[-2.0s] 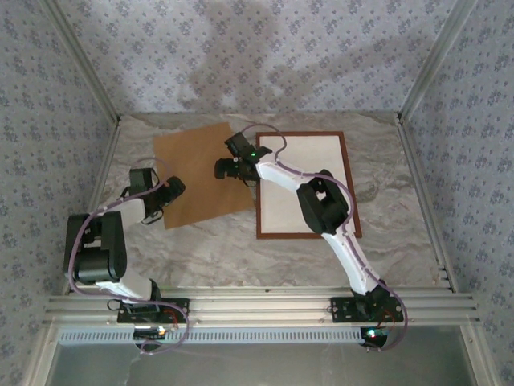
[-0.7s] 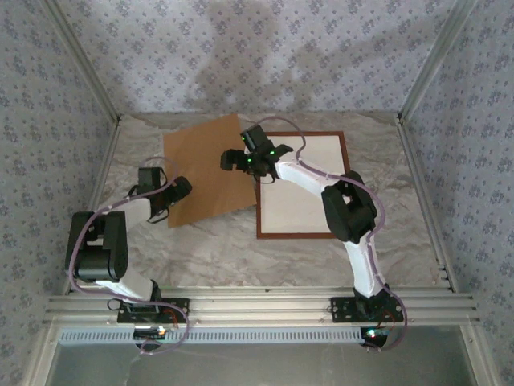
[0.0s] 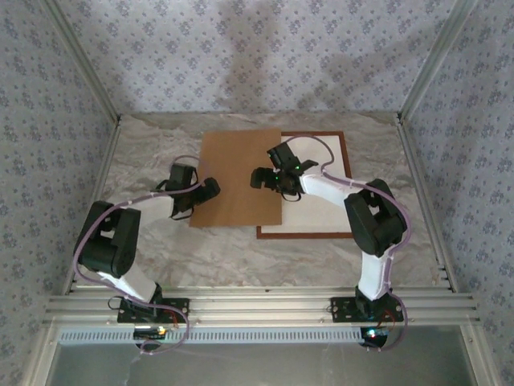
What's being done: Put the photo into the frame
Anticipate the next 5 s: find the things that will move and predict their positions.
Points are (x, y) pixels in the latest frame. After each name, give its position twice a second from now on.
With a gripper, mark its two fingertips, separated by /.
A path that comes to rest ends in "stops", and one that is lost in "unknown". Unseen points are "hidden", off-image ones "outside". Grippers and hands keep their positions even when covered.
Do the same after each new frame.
brown backing board: (239, 177) (244, 177) (248, 178) (252, 179) (249, 175) (247, 172) (244, 169) (276, 153) (350, 133) (370, 132) (366, 135)
wooden picture frame: (304, 184) (304, 184) (304, 184) (304, 184) (304, 184) (304, 184) (304, 184) (304, 184) (304, 184) (303, 184) (285, 184)
robot's left gripper: (196, 200)/(216, 189) (201, 200)/(222, 189) (206, 202)/(226, 191) (207, 203)/(226, 192) (206, 204)/(225, 194) (206, 204)/(225, 193) (205, 204)/(225, 193) (202, 185)/(224, 176) (234, 191)/(252, 188) (251, 195)/(262, 195) (244, 194)/(247, 194)
robot's right gripper: (255, 182)/(279, 187) (263, 185)/(287, 191) (274, 186)/(299, 192) (273, 186)/(293, 192) (278, 183)/(289, 187) (266, 177)/(272, 180) (268, 177)/(268, 177) (291, 169)/(291, 169) (367, 153)/(367, 153) (380, 158)/(380, 158) (377, 158)/(377, 159)

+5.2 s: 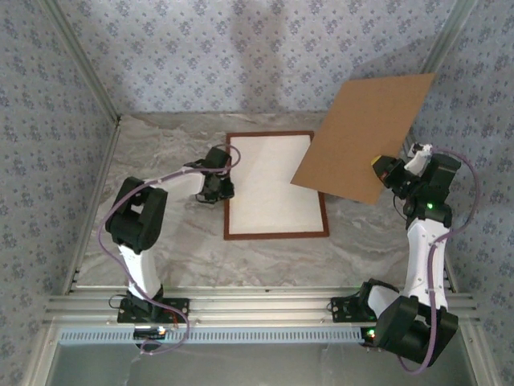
brown backing board: (364, 136) (335, 135) (304, 142) (272, 153) (253, 161) (253, 164) (254, 168) (255, 171) (254, 174) (253, 177) (253, 180)
wooden picture frame: (273, 184) (261, 182) (256, 181) stops
robot's left gripper: (225, 196)/(229, 195) (207, 201)/(216, 198) (187, 190)/(210, 179) (179, 203)/(198, 188) (173, 206)/(190, 188) (169, 210)/(185, 190) (172, 210)/(187, 191) (172, 210)/(187, 191) (173, 211)/(188, 191) (177, 211)/(192, 192) (180, 212)/(194, 193)
robot's right gripper: (373, 160)/(374, 160) (357, 158)/(357, 159) (314, 162)/(314, 163) (285, 172)/(286, 173) (281, 167)/(281, 167) (284, 168)/(284, 168) (284, 175)/(284, 175) (285, 178)/(285, 178) (284, 181)/(285, 182) (281, 184)/(283, 187) (283, 189)/(291, 194)

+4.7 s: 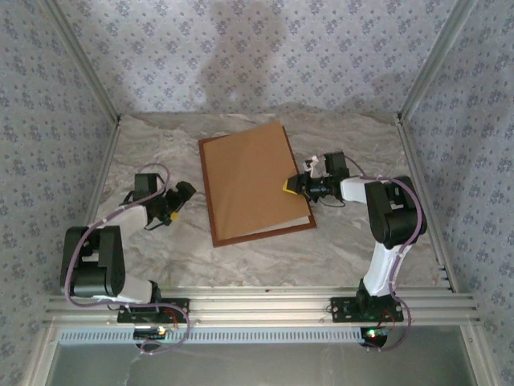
brown backing board: (252, 179) (253, 181) (253, 181) (254, 182) (253, 183) (256, 183) (259, 184) (259, 184) (261, 189) stops
wooden picture frame: (253, 183) (253, 183) (253, 183) (253, 183) (253, 183) (256, 184) (259, 184) (259, 184) (261, 189) stops
robot's left gripper: (178, 212)/(193, 193) (180, 212)/(195, 193) (184, 210)/(200, 192) (190, 208)/(208, 191) (201, 201)/(220, 186) (213, 198)/(231, 183) (209, 199)/(226, 184) (211, 199)/(229, 184) (213, 198)/(231, 184) (202, 194)/(221, 181) (198, 182)/(218, 175)
robot's right gripper: (283, 188)/(286, 191) (282, 190)/(292, 195) (280, 192)/(294, 196) (281, 191)/(299, 192) (280, 194)/(300, 193) (289, 187)/(311, 186) (309, 199)/(329, 202) (307, 204)/(318, 207) (301, 222)/(314, 225) (302, 202)/(328, 206) (305, 179)/(331, 185)

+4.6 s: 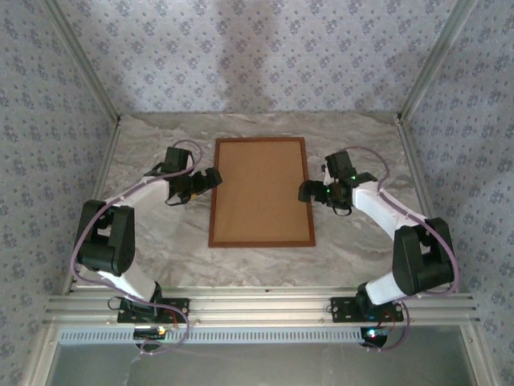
brown backing board: (261, 191) (261, 191) (261, 191) (262, 192) (267, 196) (272, 201) (275, 207) (278, 211) stops
wooden picture frame: (261, 191) (261, 191) (261, 191) (262, 192) (267, 196) (272, 201) (275, 207) (278, 211) stops
robot's left gripper: (198, 193)/(219, 181) (201, 181)/(219, 175) (212, 181)/(221, 179) (216, 180)/(218, 180) (223, 188)/(225, 188) (225, 190)/(226, 190) (229, 192)/(230, 192) stops
robot's right gripper: (303, 196)/(329, 201) (306, 177)/(331, 182) (307, 174)/(331, 181) (306, 162)/(330, 169) (314, 159)/(329, 165) (317, 169)/(331, 173) (317, 162)/(331, 165) (323, 175)/(338, 178) stops

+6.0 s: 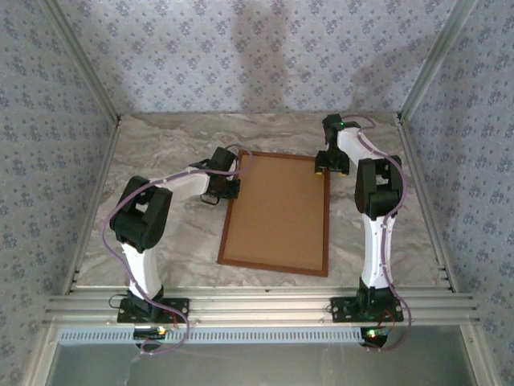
robot's right gripper: (320, 173)/(338, 174) (326, 170)/(343, 172) (326, 173)/(343, 175) (324, 174)/(342, 176) (323, 174)/(341, 175) (332, 162)/(350, 165) (334, 189)/(353, 195) (323, 230)/(343, 233) (327, 240)/(347, 244) (324, 240)/(342, 244) (323, 239)/(342, 244)

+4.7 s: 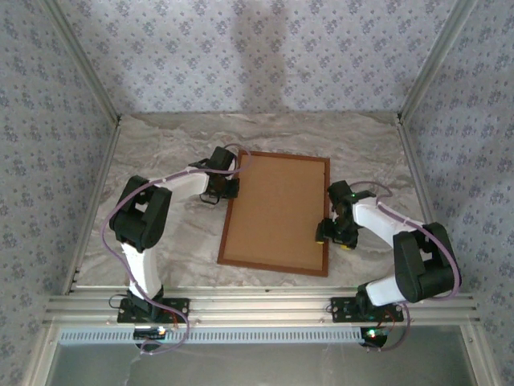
robot's right gripper: (321, 241)/(340, 246) (326, 237)/(345, 242) (326, 242)/(345, 247) (322, 242)/(341, 247) (321, 242)/(342, 245) (314, 244)/(335, 246) (316, 239)/(338, 242) (318, 224)/(339, 229) (319, 237)/(339, 241) (316, 240)/(337, 245) (314, 243)/(334, 247)

